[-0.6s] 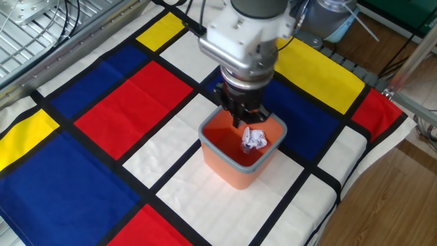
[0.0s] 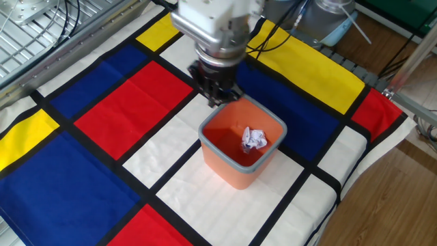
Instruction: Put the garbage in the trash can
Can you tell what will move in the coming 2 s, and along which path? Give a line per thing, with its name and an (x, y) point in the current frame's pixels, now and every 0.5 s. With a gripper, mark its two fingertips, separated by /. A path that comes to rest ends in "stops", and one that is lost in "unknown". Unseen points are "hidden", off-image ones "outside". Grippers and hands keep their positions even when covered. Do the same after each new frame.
black robot gripper: (212, 106)/(222, 100) (198, 100)/(210, 95) (197, 103)/(210, 98) (196, 106)/(210, 101) (195, 107)/(210, 103)

